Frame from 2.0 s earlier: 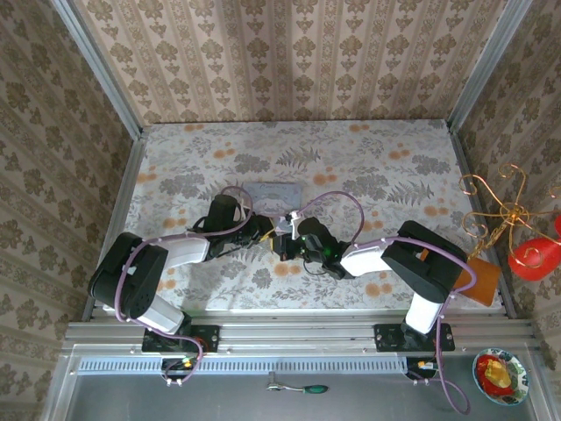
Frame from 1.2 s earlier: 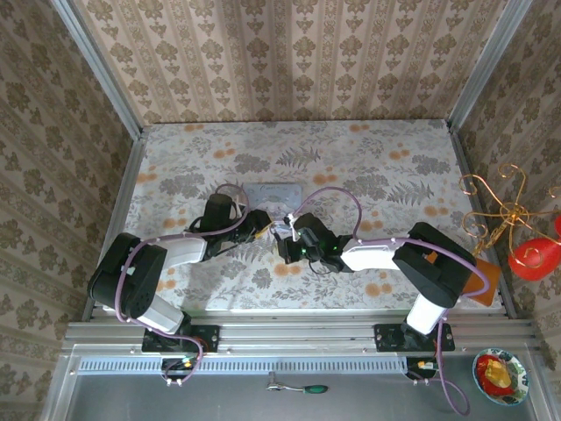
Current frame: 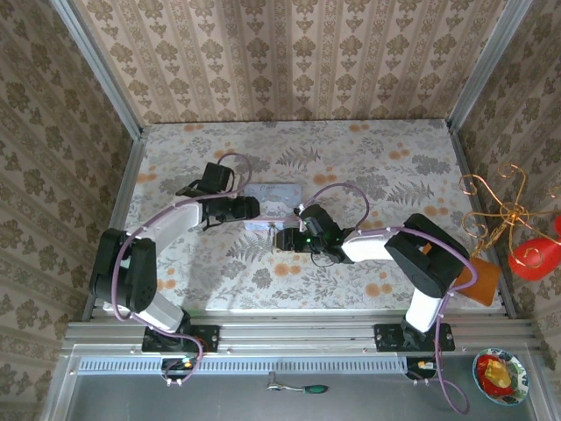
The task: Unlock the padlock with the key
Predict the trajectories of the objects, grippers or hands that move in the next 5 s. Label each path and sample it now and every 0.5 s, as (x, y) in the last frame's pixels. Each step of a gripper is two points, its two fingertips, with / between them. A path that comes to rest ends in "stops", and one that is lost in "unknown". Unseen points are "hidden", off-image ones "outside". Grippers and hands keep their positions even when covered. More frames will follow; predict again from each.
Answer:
small black padlock: (273, 233) (273, 233) (273, 234) (273, 234) (273, 234) (273, 234) (279, 229) (286, 220) (289, 222) (292, 220) (298, 224)
small silver key: (273, 248) (273, 248) (273, 250) (273, 250) (271, 250) (271, 247) (274, 239) (281, 228) (284, 229) (288, 228) (294, 233)
robot's left gripper: (240, 213)/(256, 211) (241, 218)/(256, 215) (241, 218)/(256, 215) (238, 219)/(254, 215) (238, 219)/(254, 215) (237, 220)/(253, 216) (241, 225)/(255, 219) (244, 229)/(259, 222) (243, 229)/(258, 221) (244, 221)/(260, 214) (241, 220)/(256, 213)
robot's right gripper: (278, 240)/(291, 240) (273, 238)/(286, 239) (271, 238)/(281, 238) (272, 237)/(275, 238) (273, 235)/(275, 236) (273, 231)/(275, 232) (278, 225)/(279, 226) (287, 215)/(288, 217) (290, 218)/(292, 220) (292, 212)/(294, 214) (298, 218)/(299, 220)

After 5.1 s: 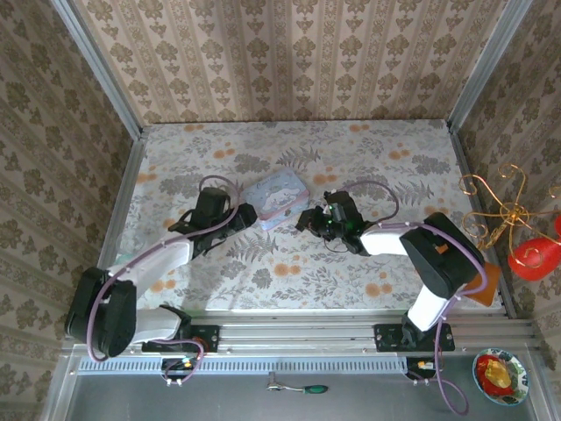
small black padlock: (299, 225) (304, 237) (309, 248) (314, 259) stops
small silver key: (295, 234) (303, 246) (311, 258) (318, 270) stops
robot's left gripper: (237, 221)/(253, 213) (232, 224)/(248, 220) (228, 224)/(245, 219) (226, 223)/(243, 218) (219, 221)/(243, 215) (204, 207)/(232, 198) (176, 196)/(209, 192) (172, 203)/(203, 205) (165, 204)/(196, 203) stops
robot's right gripper: (300, 219)/(302, 221) (306, 234)/(308, 235) (306, 252)/(309, 252) (313, 255)/(319, 254) (311, 245)/(333, 240) (320, 224)/(347, 207) (342, 218)/(370, 202) (348, 214)/(376, 199) (356, 204)/(384, 192) (362, 199)/(389, 191) (369, 196)/(398, 193)

